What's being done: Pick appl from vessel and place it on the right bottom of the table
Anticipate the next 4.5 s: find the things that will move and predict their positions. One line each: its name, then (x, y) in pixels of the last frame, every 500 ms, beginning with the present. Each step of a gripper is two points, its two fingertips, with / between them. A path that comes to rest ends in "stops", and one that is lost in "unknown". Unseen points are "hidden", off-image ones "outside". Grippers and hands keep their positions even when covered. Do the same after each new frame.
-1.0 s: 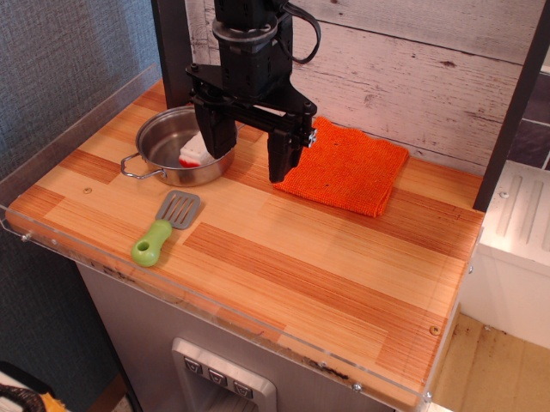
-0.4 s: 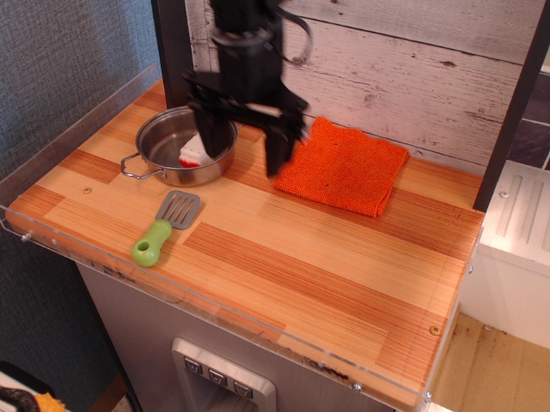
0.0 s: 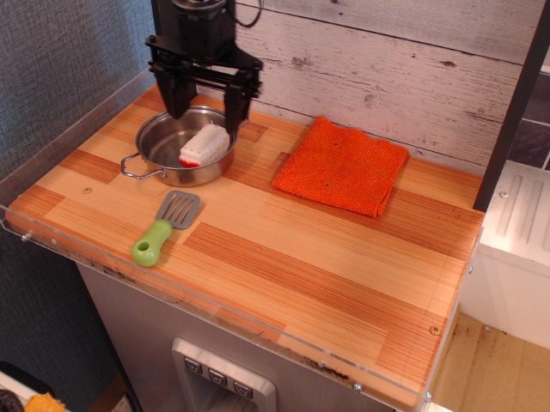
white and red toy food: (204, 147) (203, 148) (198, 152) (203, 119) (308, 201) (357, 253) (383, 288) (382, 283) stops
black robot gripper: (177, 116)/(232, 132) (170, 141)/(220, 155) (180, 157)/(218, 167) (183, 125)/(221, 137) (287, 203)/(332, 220) (334, 257)/(378, 275) (352, 290)/(409, 312) (328, 251)/(401, 279) (238, 152)/(303, 170) (207, 136)/(263, 161)

